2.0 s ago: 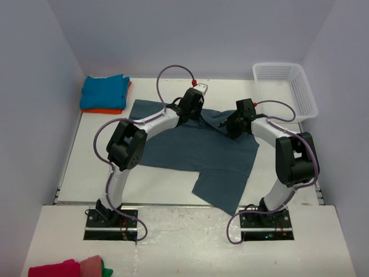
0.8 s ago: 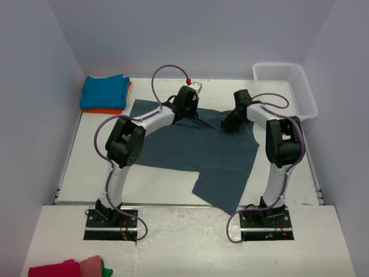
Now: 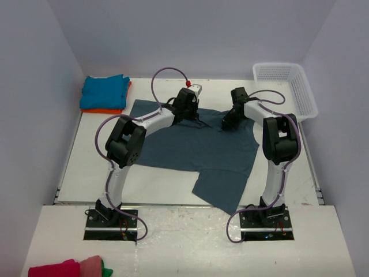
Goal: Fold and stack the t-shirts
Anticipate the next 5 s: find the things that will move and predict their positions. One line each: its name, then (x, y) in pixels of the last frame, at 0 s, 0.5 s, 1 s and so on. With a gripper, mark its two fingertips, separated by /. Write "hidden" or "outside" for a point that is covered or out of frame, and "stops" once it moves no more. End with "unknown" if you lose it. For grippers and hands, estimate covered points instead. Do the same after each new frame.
robot's left gripper: (195, 115)/(195, 115) (195, 116)/(195, 116) (202, 132)/(202, 132) (206, 137)/(206, 137) (199, 141)/(199, 141) (198, 141)/(203, 143) (186, 114)/(195, 117) (167, 113)/(167, 113) (157, 113)/(157, 113) (154, 112)/(154, 112) (151, 111)/(151, 111)
robot's right gripper: (223, 129)/(223, 129) (226, 126)/(226, 126) (232, 130)/(232, 130) (236, 135)/(236, 135) (238, 143)/(238, 143) (235, 147)/(241, 150) (234, 114)/(250, 121) (241, 120)/(250, 124) (244, 117)/(254, 120) (241, 119)/(254, 124) (239, 117)/(247, 120)

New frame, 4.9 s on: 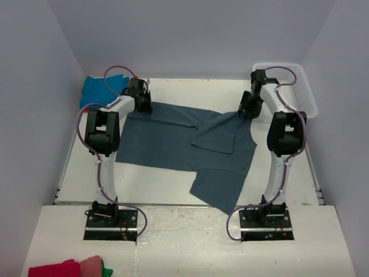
robot's left gripper: (151, 111)/(151, 111) (151, 111)/(151, 111) (152, 111)/(152, 111) (152, 111)/(152, 111) (152, 111)/(152, 111) (161, 109)/(165, 109) (171, 111)/(175, 111) stops
robot's right gripper: (240, 117)/(248, 120) (239, 116)/(244, 117) (244, 116)/(244, 116) (248, 109)/(248, 109) (243, 112)/(253, 115) (229, 136)/(236, 137) (229, 142)/(233, 145) (228, 148)/(231, 151) (232, 150)/(235, 153) stops

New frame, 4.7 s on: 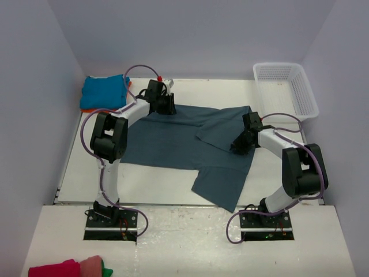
robot's left gripper: (172, 113)/(176, 113) (170, 113)/(175, 113) (169, 112)/(173, 113) (170, 113)/(174, 113) (171, 112)/(175, 112) (189, 113)/(195, 115) (219, 146)/(224, 149) (228, 146)/(232, 149) (227, 148)/(231, 152) (230, 150)/(235, 155) (231, 151)/(235, 154)
robot's right gripper: (231, 149)/(234, 152) (231, 150)/(233, 152) (231, 151)/(233, 152) (230, 149)/(232, 151) (232, 150)/(232, 150) (231, 127)/(239, 132) (271, 107)/(286, 118) (278, 111)/(292, 123) (277, 112)/(290, 123) (275, 114)/(288, 126) (274, 115)/(287, 126)

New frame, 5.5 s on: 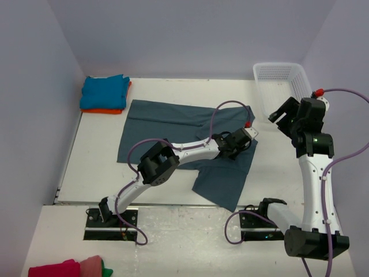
robot's left gripper: (232, 151)/(234, 153) (232, 151)/(233, 153) (232, 152)/(232, 152) (232, 151)/(232, 151) (235, 148)/(235, 148) (238, 152)/(238, 152) (232, 150)/(235, 154) (178, 110)/(191, 114) (150, 141)/(161, 143) (150, 145)/(162, 147) (151, 146)/(163, 148)
robot's right gripper: (272, 115)/(286, 126) (270, 117)/(283, 128) (269, 117)/(283, 128) (269, 117)/(282, 128) (268, 117)/(282, 128) (268, 117)/(282, 128) (264, 121)/(278, 131) (236, 144)/(252, 149) (228, 185)/(243, 189) (233, 210)/(241, 214) (233, 209)/(240, 212)

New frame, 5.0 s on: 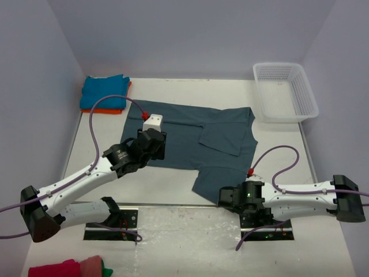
robot's left gripper: (151, 146)/(163, 148) (152, 146)/(163, 148) (152, 147)/(163, 149) (150, 149)/(162, 150) (130, 151)/(144, 148) (119, 163)/(127, 159) (114, 166)/(121, 161) (114, 164)/(121, 159) (113, 162)/(120, 157) (117, 159)/(118, 159) (117, 156)/(117, 156)
robot's right gripper: (233, 208)/(240, 212) (231, 208)/(237, 211) (230, 207)/(232, 208) (228, 204)/(228, 204) (226, 192)/(226, 192) (229, 191)/(229, 191) (232, 191)/(232, 191) (232, 192)/(232, 192) (233, 192)/(233, 192) (234, 192)/(234, 192) (234, 188)/(234, 188)

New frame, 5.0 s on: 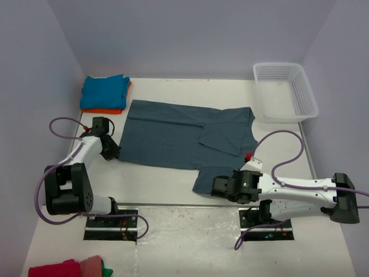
slate blue t-shirt: (194, 143) (191, 140) (189, 140) (189, 138) (189, 136) (189, 132) (189, 131) (190, 130) stops
robot's left gripper: (117, 157)/(117, 157) (117, 158)/(117, 158) (117, 159)/(117, 159) (115, 160)/(115, 160) (115, 149)/(115, 149) (115, 136)/(115, 136) (122, 126)/(122, 126) (122, 121)/(122, 121) (124, 120)/(124, 120) stops
robot's right gripper: (234, 189)/(234, 189) (247, 175)/(247, 175) (252, 155)/(252, 155) (253, 147)/(253, 147) (252, 141)/(252, 141) (255, 128)/(255, 128) (256, 123)/(256, 123) (254, 116)/(254, 116) (251, 115)/(251, 115) (249, 110)/(249, 110) (245, 108)/(245, 108)

